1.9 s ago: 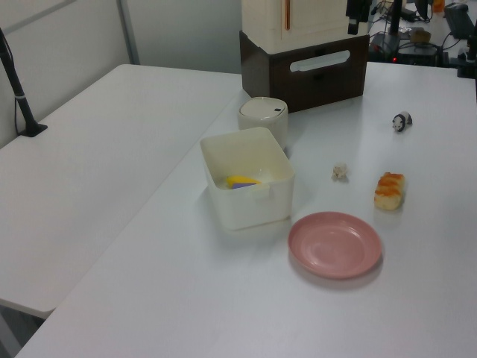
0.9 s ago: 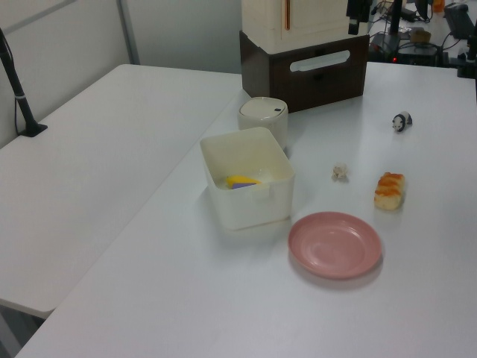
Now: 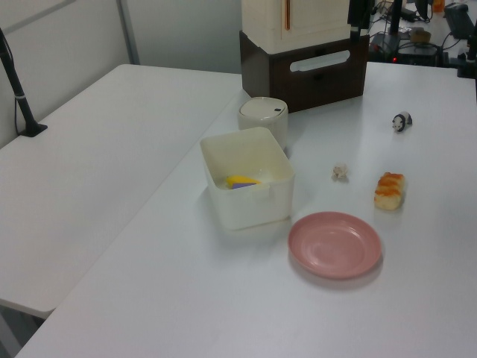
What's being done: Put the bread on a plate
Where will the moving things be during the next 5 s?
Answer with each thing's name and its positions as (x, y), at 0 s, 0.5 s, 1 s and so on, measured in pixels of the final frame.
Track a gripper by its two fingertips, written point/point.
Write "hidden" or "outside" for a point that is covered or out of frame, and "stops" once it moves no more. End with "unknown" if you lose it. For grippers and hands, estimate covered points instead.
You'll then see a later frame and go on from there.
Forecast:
gripper: (364, 29)/(355, 42) (365, 32)/(355, 44) (364, 32)/(355, 44) (361, 36)/(352, 48) (339, 67)/(333, 85) (343, 103)/(341, 127) (363, 112)/(366, 138) (375, 138)/(390, 163) (391, 158)/(419, 177) (381, 168)/(409, 184) (379, 171)/(406, 186)

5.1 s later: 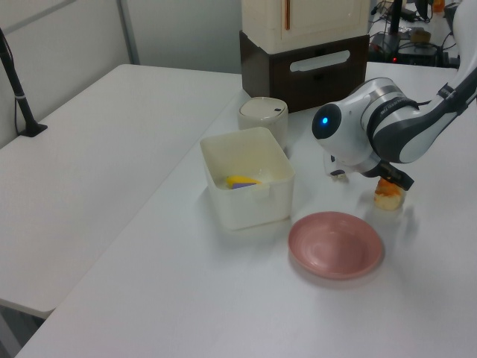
golden bread roll: (389, 191) (391, 192) (382, 184) (360, 161) (349, 162) (340, 186) (330, 223) (320, 243) stops
gripper: (380, 173)/(406, 187) (385, 179)/(408, 191) (384, 177)/(389, 180) (364, 153)/(368, 157) (353, 156)/(355, 161) (350, 182)/(351, 187) (340, 222)/(341, 227) (337, 218)/(339, 241) (339, 199)/(344, 227) (345, 133)/(354, 156) (335, 68)/(333, 88)

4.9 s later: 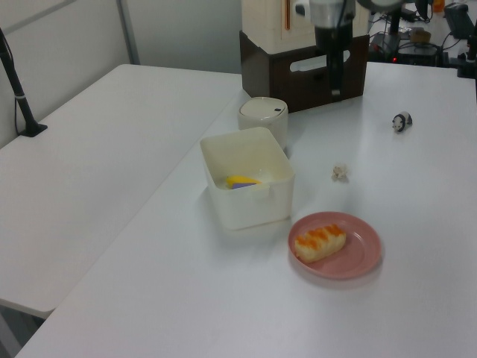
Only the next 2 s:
gripper: (337, 81)/(336, 101) (331, 51)/(323, 67) (341, 34)/(329, 45) (346, 37)/(334, 49) (345, 44)/(334, 57)

